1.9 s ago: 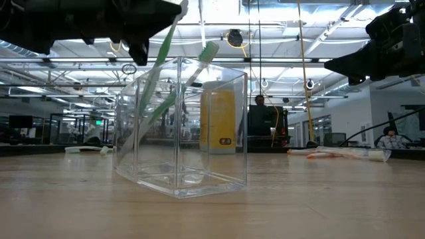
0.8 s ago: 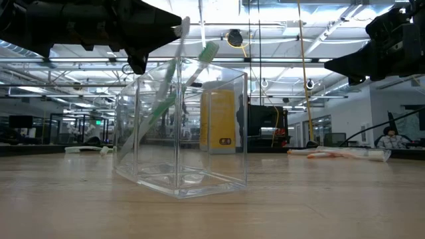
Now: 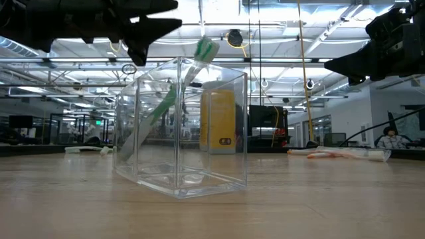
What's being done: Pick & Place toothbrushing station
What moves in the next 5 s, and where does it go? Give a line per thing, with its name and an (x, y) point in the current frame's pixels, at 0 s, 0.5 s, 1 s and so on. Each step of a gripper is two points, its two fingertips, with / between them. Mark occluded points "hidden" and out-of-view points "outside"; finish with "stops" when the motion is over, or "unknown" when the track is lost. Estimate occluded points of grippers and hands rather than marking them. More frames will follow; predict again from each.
robot's left gripper: (181, 18)/(176, 0) (125, 8)/outside (37, 15)/outside outside outside outside outside outside outside outside outside

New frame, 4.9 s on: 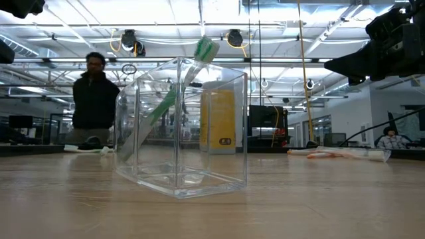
small blue mouthwash bottle: hidden hidden hidden hidden hidden (60, 24) (108, 39) (156, 53) (172, 70) (172, 112) (176, 124)
robot's left gripper: outside outside outside outside outside outside (156, 5)/outside (169, 38)/(158, 29) (174, 55)/(164, 48) (173, 100)/(163, 97) (173, 108)/(160, 106)

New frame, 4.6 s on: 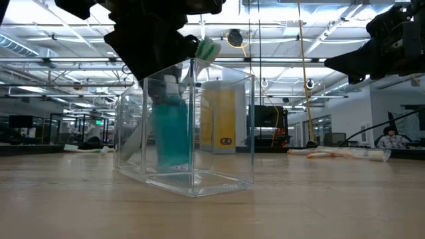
robot's left gripper: (173, 106)/(162, 104) (173, 110)/(158, 108) (176, 90)/(160, 83) outside outside outside (61, 1)/outside outside outside outside outside

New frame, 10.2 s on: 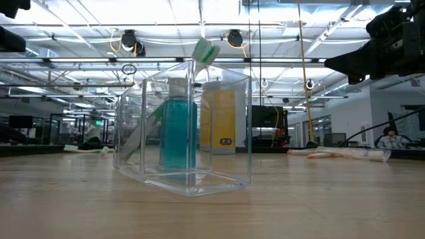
small blue mouthwash bottle: hidden hidden hidden (38, 49) (113, 21) (133, 36) (142, 53) (152, 41) (154, 41) (152, 63) (148, 88)
robot's left gripper: outside outside outside (70, 7)/outside (121, 8)/outside (142, 21)/(133, 12) (151, 42)/(142, 35) (160, 29)/(150, 22) (164, 22)/(153, 13) (161, 50)/(149, 43) (155, 75)/(143, 71)

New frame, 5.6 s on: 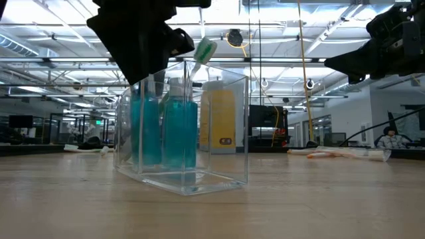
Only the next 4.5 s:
robot's left gripper: (154, 97)/(143, 94) (160, 101)/(141, 95) (172, 84)/(153, 74) (176, 16)/outside outside (144, 40)/(145, 34) (117, 84)/(128, 81) (100, 129)/(112, 128) (92, 138)/(105, 140) (83, 144)/(92, 147)

